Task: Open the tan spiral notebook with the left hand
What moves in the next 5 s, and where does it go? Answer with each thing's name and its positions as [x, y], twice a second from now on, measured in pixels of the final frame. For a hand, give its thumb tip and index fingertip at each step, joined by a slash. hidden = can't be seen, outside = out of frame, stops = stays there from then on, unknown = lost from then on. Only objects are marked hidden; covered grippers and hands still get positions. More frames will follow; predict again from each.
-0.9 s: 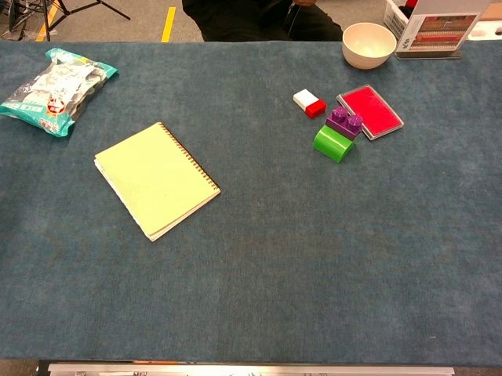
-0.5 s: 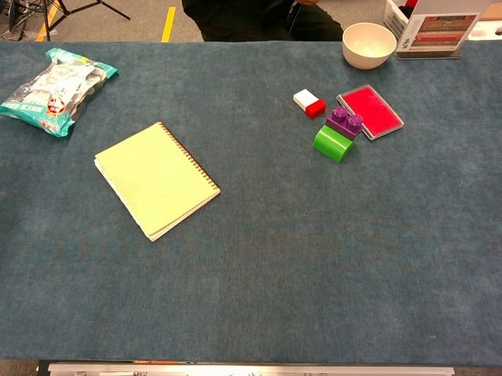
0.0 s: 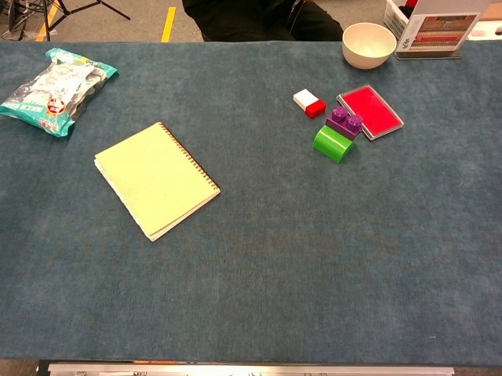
tan spiral notebook: [157, 180] [157, 180] [157, 180] [157, 180] [157, 180] [157, 180] [162, 179] [173, 171] [178, 167] [182, 166] [175, 166]
left robot hand: outside [34, 188]/[69, 132] [71, 196]/[109, 149] [96, 201]/[136, 161] [107, 203]/[145, 164] [117, 200]/[154, 162] [127, 198]/[163, 161] [137, 185]/[169, 152] [151, 167]/[179, 154] [168, 160]/[188, 161] [161, 160]/[177, 167]

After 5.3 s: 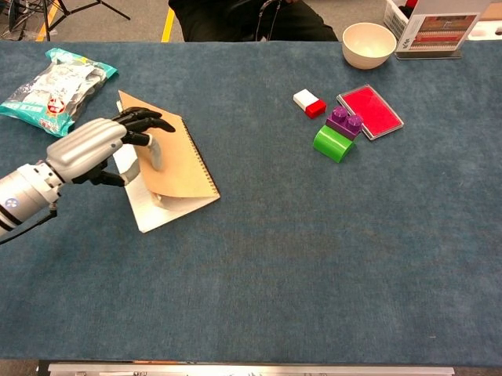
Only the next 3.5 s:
tan spiral notebook: [165, 166] [123, 167] [118, 174] [127, 185] [136, 192] [144, 199] stops
left robot hand: [142, 161]/[158, 168] [91, 161]/[106, 173] [117, 170]/[138, 175] [164, 203]/[212, 176] [171, 222]/[224, 186] [147, 218]/[197, 177] [49, 155]/[76, 103] outside

